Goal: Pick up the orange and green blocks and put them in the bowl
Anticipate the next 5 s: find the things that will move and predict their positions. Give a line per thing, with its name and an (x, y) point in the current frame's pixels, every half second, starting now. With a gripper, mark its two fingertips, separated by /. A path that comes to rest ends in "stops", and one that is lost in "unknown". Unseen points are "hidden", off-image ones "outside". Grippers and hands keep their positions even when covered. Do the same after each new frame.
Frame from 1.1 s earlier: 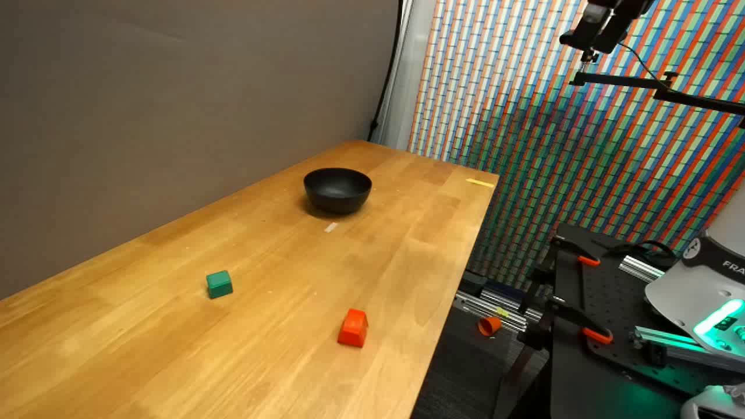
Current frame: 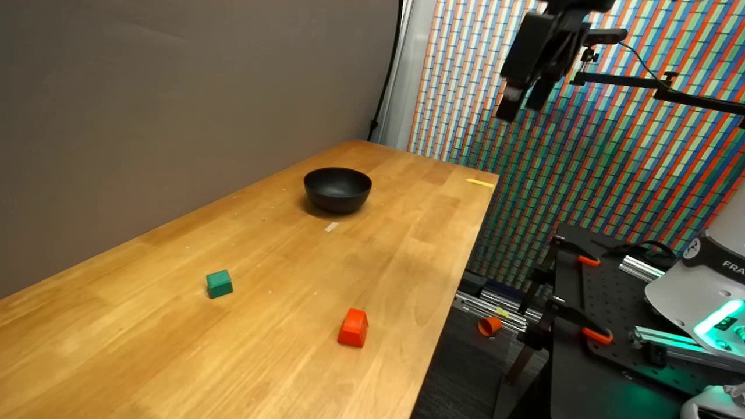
orange block: (353, 327) (353, 327) (353, 327) (353, 327) (356, 326) (366, 301) (368, 254) (356, 193) (346, 173) (339, 186) (334, 194)
gripper: (529, 109)/(503, 120) (454, 184)/(429, 207) (412, 250)/(390, 285) (382, 291)/(358, 333) (367, 295)/(342, 337) (367, 311)/(354, 331) (370, 228)/(354, 242) (359, 169)/(342, 178) (355, 156)/(338, 164) (330, 176)/(294, 190) (295, 220)/(247, 238)

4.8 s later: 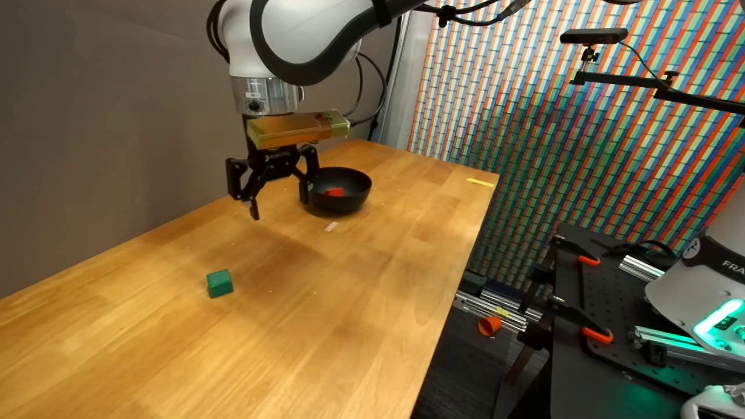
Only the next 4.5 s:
green block: (219, 284) (219, 284) (219, 284) (220, 283) (223, 281) (226, 278) (258, 221) (293, 163) (327, 158) (343, 199)
gripper: (303, 203)/(258, 217) (296, 254)/(248, 277) (279, 278)/(230, 300) (257, 270)/(202, 289) (254, 270)/(202, 293) (239, 274)/(214, 286) (259, 231)/(242, 240) (304, 159)/(289, 165) (339, 150)/(322, 158) (338, 152)/(303, 167)

